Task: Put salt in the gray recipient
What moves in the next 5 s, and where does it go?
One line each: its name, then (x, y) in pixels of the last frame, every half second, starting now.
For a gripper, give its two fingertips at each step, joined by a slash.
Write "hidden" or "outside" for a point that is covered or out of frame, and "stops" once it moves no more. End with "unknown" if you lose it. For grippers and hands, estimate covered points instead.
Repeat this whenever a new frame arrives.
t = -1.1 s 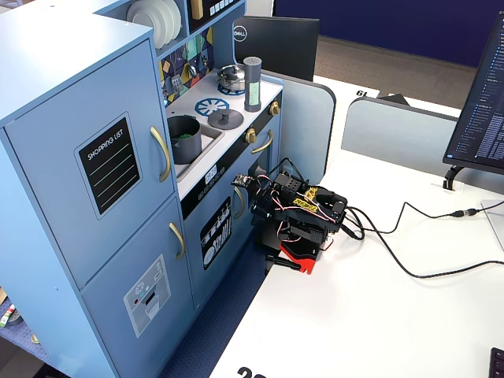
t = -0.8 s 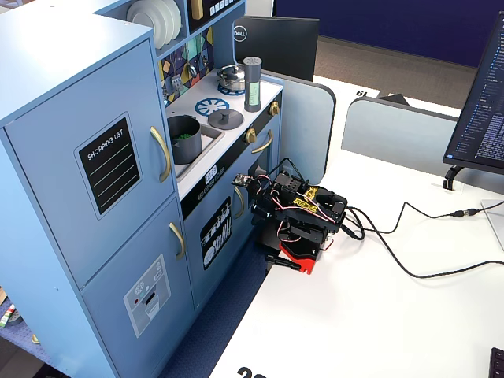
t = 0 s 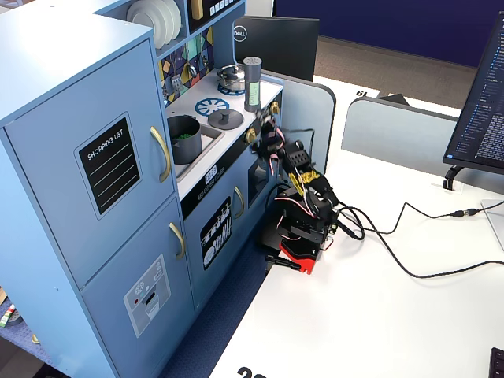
gray salt shaker with green label: (252, 84) (252, 84) (252, 84) (237, 84) (221, 84) (205, 86) (188, 96) (173, 103) (171, 102) (173, 105) (182, 81)
black robot gripper: (251, 151)/(261, 152) (236, 101)/(263, 100) (232, 88)/(261, 85) (221, 83)/(245, 87) (209, 77)/(229, 88) (197, 74)/(211, 92) (182, 82)/(187, 103) (169, 88)/(167, 111) (165, 85)/(164, 110) (168, 89)/(166, 113) (172, 68)/(179, 91)

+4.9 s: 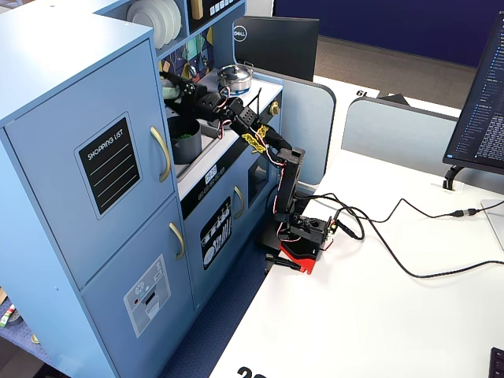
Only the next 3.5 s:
gray salt shaker with green label: (169, 88) (235, 54) (247, 77) (248, 80) (250, 82) stops
black robot gripper: (160, 73)/(164, 100) (220, 47)/(240, 55) (235, 72)/(254, 72) (233, 81)/(255, 79) (231, 89)/(256, 85) (233, 107)/(257, 104) (243, 168)/(251, 170) (242, 223)/(245, 224)

